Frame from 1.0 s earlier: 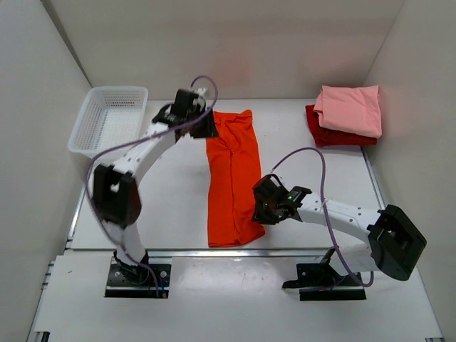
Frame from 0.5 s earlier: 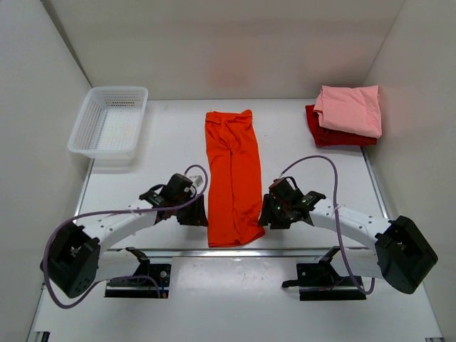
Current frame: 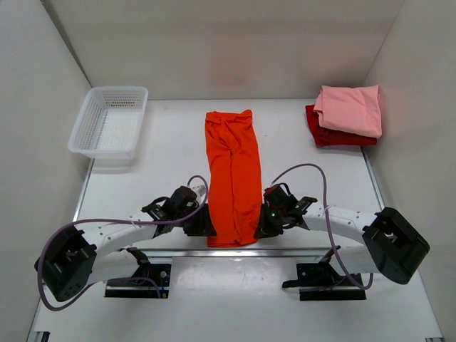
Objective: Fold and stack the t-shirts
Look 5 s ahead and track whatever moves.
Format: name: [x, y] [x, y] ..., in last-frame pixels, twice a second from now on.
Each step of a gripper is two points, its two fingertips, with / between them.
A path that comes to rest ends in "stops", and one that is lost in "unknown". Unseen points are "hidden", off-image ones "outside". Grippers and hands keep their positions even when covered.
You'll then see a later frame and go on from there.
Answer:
orange t-shirt: [234, 180] [234, 180] [234, 179] [233, 172] [233, 164] [233, 157] [233, 157] [232, 164] [230, 180] [233, 195] [234, 172]
robot's left gripper: [209, 234]/[216, 234] [206, 243]/[215, 242] [211, 243]/[211, 243] [210, 217]/[210, 217] [206, 185]/[206, 185] [204, 150]/[209, 148] [201, 199]/[209, 197] [207, 192]/[212, 190] [204, 212]/[204, 212] [199, 231]/[199, 231] [208, 152]/[208, 152]
robot's right gripper: [255, 236]/[257, 236] [255, 240]/[257, 240] [255, 241]/[257, 242] [254, 226]/[255, 226] [256, 189]/[258, 189] [251, 150]/[261, 152] [261, 191]/[276, 195] [256, 193]/[260, 195] [254, 219]/[255, 220] [257, 236]/[259, 237] [262, 156]/[264, 158]

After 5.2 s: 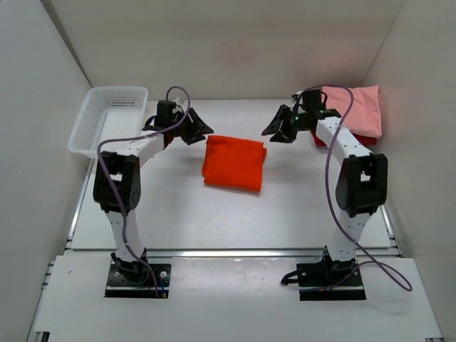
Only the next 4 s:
orange t-shirt: [234, 163] [234, 163] [235, 162] [256, 151] [308, 126] [346, 108] [350, 107] stops
robot's left gripper: [206, 138]/[213, 132] [204, 164]/[210, 157] [195, 168]/[200, 161] [196, 168]/[200, 162] [200, 173]/[204, 166] [204, 175]/[209, 169] [205, 178]/[210, 172] [202, 177]/[213, 168] [199, 175]/[215, 176]
robot's right gripper: [263, 135]/[270, 140] [257, 163]/[274, 173] [241, 161]/[247, 166] [270, 143]/[272, 143] [322, 113]/[324, 113] [377, 92]/[380, 92] [364, 101]/[372, 102] [342, 87]/[373, 92] [323, 125]/[352, 134]

